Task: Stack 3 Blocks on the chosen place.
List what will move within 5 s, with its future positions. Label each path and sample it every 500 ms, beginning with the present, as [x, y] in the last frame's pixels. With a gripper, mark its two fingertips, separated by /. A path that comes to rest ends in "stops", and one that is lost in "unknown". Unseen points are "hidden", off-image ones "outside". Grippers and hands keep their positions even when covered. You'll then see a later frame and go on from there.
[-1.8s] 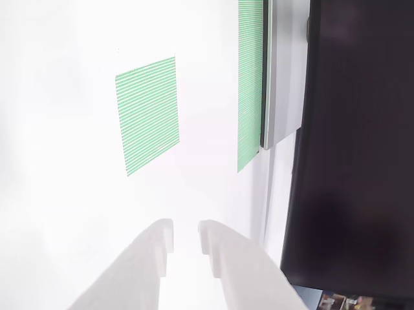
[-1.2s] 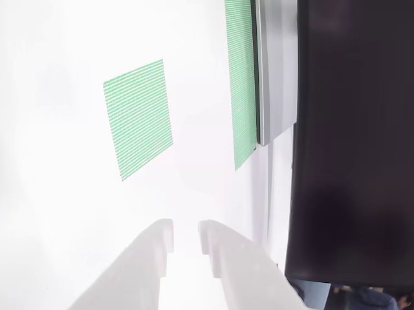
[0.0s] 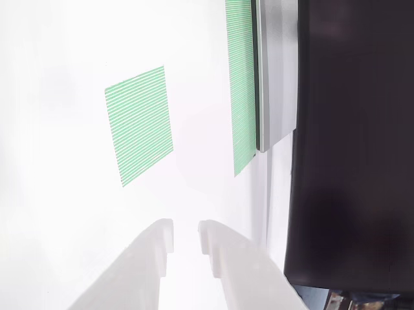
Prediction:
smooth black cube: hidden hidden hidden [247, 15] [283, 67] [285, 113] [275, 141] [265, 170] [257, 192] stops
white gripper: [168, 220]/[203, 222] [168, 220]/[232, 219] [168, 220]/[262, 216] [168, 219]/[297, 214] [168, 219]/[350, 217] [168, 220]/[366, 219] [168, 220]/[359, 218] [167, 220]/[351, 217] [167, 220]/[345, 216] stops

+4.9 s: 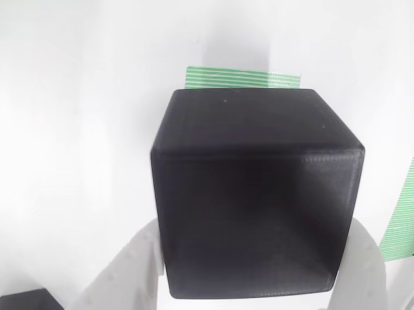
smooth black cube: [257, 192] [245, 184] [234, 176] [335, 111] hidden hidden hidden hidden [342, 38] [300, 74] [257, 110]
smooth black cube: [31, 304] [23, 295] [15, 287] [96, 230] [247, 179] [292, 188] [267, 216] [260, 216] [255, 216] stops
textured black block: hidden hidden hidden [1, 96] [21, 112] [23, 117] [9, 108] hidden hidden hidden hidden
white gripper: [167, 220]/[345, 216] [167, 219]/[355, 218] [168, 219]/[364, 219] [168, 219]/[367, 220] [168, 219]/[367, 220] [168, 220]/[367, 220] [168, 220]/[365, 219] [167, 220]/[354, 218] [167, 220]/[345, 216] stops

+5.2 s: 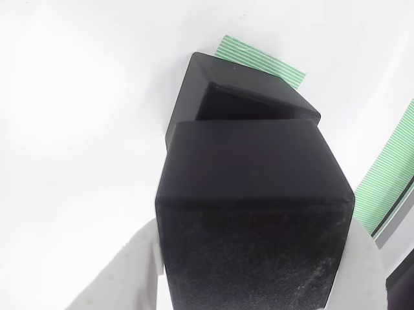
smooth black cube: [240, 124] [237, 123] [254, 80] [272, 38] hidden hidden hidden hidden hidden hidden hidden
smooth black cube: [255, 216] [257, 208] [290, 149] [323, 91] hidden hidden hidden hidden hidden hidden [212, 1]
textured black block: hidden hidden hidden hidden hidden hidden [261, 228] [252, 231] stops
white gripper: [167, 220]/[345, 216] [167, 219]/[353, 218] [167, 219]/[359, 218] [168, 220]/[364, 219] [168, 220]/[365, 219] [168, 220]/[365, 219] [168, 220]/[361, 219] [166, 220]/[342, 216] stops

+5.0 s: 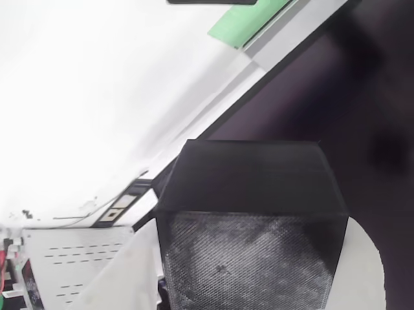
smooth black cube: [212, 1] [206, 3] [201, 4] [216, 33] [232, 62] [247, 76] [260, 68] [264, 27] hidden [38, 13] [33, 44]
textured black block: [251, 230] [251, 230] [251, 231] [251, 230] [251, 230] [252, 230] [255, 229] [252, 162] [191, 85] [138, 91] [108, 141]
white gripper: [166, 219]/[341, 216] [166, 219]/[341, 216] [166, 219]/[341, 216] [166, 219]/[341, 216] [166, 219]/[341, 216] [167, 219]/[346, 217] [167, 219]/[358, 219] [168, 220]/[363, 220] [169, 220]/[333, 217] [169, 220]/[283, 216] [169, 220]/[247, 217]

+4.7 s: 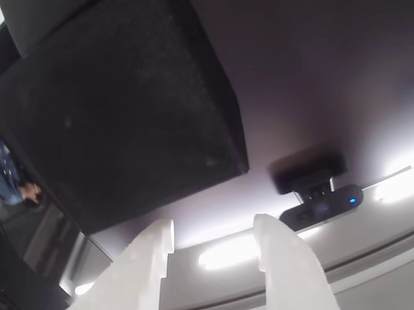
smooth black cube: hidden hidden hidden [1, 99] hidden [28, 141] [89, 144] [127, 142] [133, 143] stops
smooth black cube: [38, 13] [29, 65] [21, 116] [13, 148] [21, 165] [72, 191] [162, 183] [210, 178] [216, 179] stops
textured black block: [123, 113] [98, 160] [72, 207] [50, 234] [67, 236] [150, 245] [271, 241] [329, 238] [333, 239] stops
white gripper: [169, 220]/[259, 216] [169, 220]/[238, 218] [169, 220]/[217, 220] [169, 220]/[204, 221] stops

